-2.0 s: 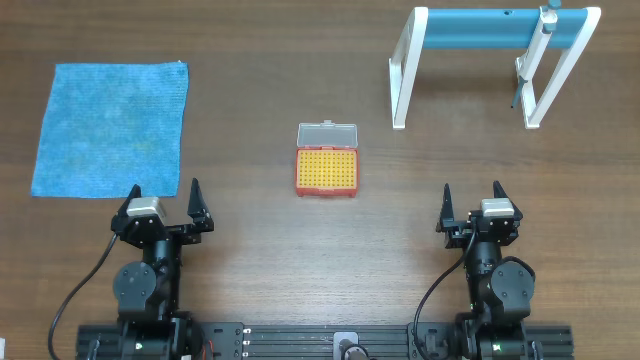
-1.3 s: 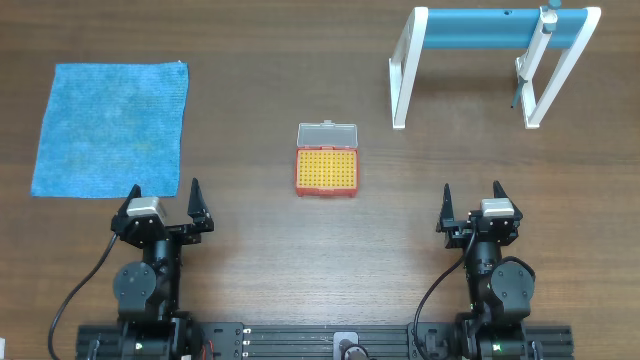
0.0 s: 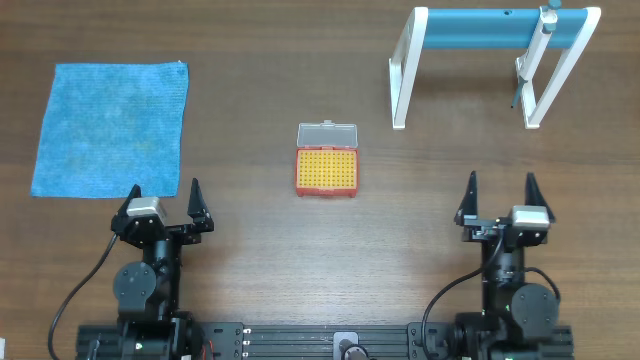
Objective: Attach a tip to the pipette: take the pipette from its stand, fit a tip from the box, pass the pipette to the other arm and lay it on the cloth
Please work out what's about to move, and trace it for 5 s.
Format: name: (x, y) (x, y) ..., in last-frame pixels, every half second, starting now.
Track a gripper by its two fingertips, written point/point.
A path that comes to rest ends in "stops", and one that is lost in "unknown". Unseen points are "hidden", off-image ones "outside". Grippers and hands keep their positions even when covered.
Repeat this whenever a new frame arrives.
white and blue pipette: (537, 47) (537, 47) (537, 47) (537, 46) (538, 45) (542, 42) (553, 33) (450, 86) (347, 139) (324, 141) (320, 132)
robot's right gripper: (481, 175)/(530, 180) (538, 105)/(592, 115) (515, 83)/(555, 77) (520, 63)/(560, 59) (523, 61)/(545, 60) (530, 61)/(539, 60) (541, 45)/(550, 44) (373, 117)/(377, 110) (324, 156)/(327, 150) (317, 144)/(320, 139) (316, 140)/(319, 135)

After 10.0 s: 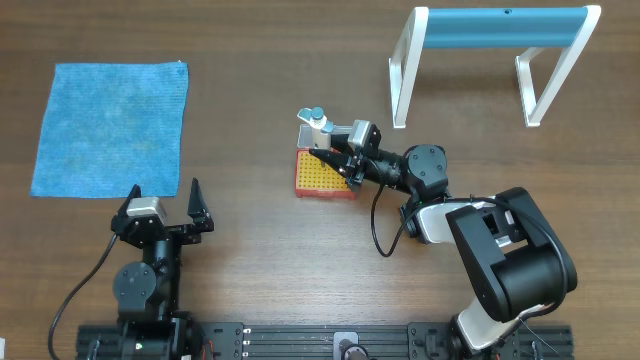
white and blue pipette: (320, 131) (316, 103) (292, 116) (296, 147) (287, 180) (284, 184) (283, 181) (281, 178) (279, 176) (275, 169) (255, 141)
yellow pipette tip: (324, 169) (320, 146) hidden (310, 189) (304, 212) (301, 215) (300, 212) (299, 209) (297, 207) (294, 204) (278, 201)
robot's left gripper: (140, 181)/(193, 176) (140, 181)/(193, 176) (140, 181)/(193, 176) (190, 181)/(237, 228) (228, 204)/(251, 257) (273, 178)/(279, 231) (302, 149)/(304, 194) (312, 168)/(313, 189) (312, 168)/(312, 181) (311, 167)/(312, 180) (277, 114)/(282, 123)
robot's right gripper: (316, 142)/(318, 137) (313, 122)/(316, 117) (288, 128)/(289, 121) (294, 161)/(294, 155) (285, 200)/(283, 194) (283, 201)/(281, 195) (283, 200)/(281, 193) (280, 191)/(278, 185) (279, 190)/(278, 183) (283, 202)/(277, 160) (356, 135)/(363, 99)

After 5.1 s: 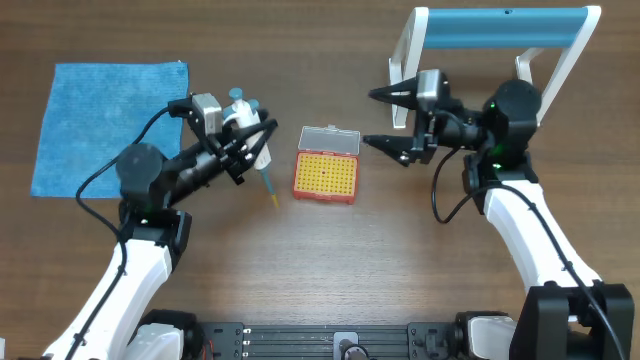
white and blue pipette: (251, 135) (204, 118) (161, 94) (131, 88) (136, 100) (141, 104) (144, 103) (150, 112) stops
yellow pipette tip: (275, 201) (221, 209) (172, 186) (132, 179) (127, 179) (131, 176) (134, 174) (140, 181) hidden hidden (130, 185)
robot's left gripper: (269, 107)/(275, 112) (208, 77)/(217, 77) (153, 64)/(163, 62) (138, 70)/(147, 70) (145, 83)/(154, 83) (151, 86)/(159, 87) (150, 83)/(158, 83) (156, 94)/(164, 95) (149, 93)/(168, 94) (138, 102)/(178, 103) (86, 55)/(142, 59)
robot's right gripper: (367, 129)/(376, 93) (423, 108)/(453, 93) (466, 150)/(516, 140) (469, 190)/(514, 191) (474, 182)/(517, 186) (470, 187)/(512, 191) stops

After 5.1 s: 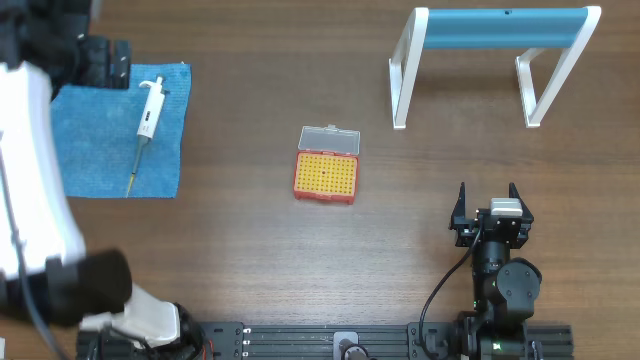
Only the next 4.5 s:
robot's left gripper: (64, 52)/(127, 57) outside/(99, 180) (83, 328)/(181, 335) (119, 176)/(198, 199) (150, 165)/(211, 177) (155, 177)/(210, 181) (148, 179)/(203, 179) stops

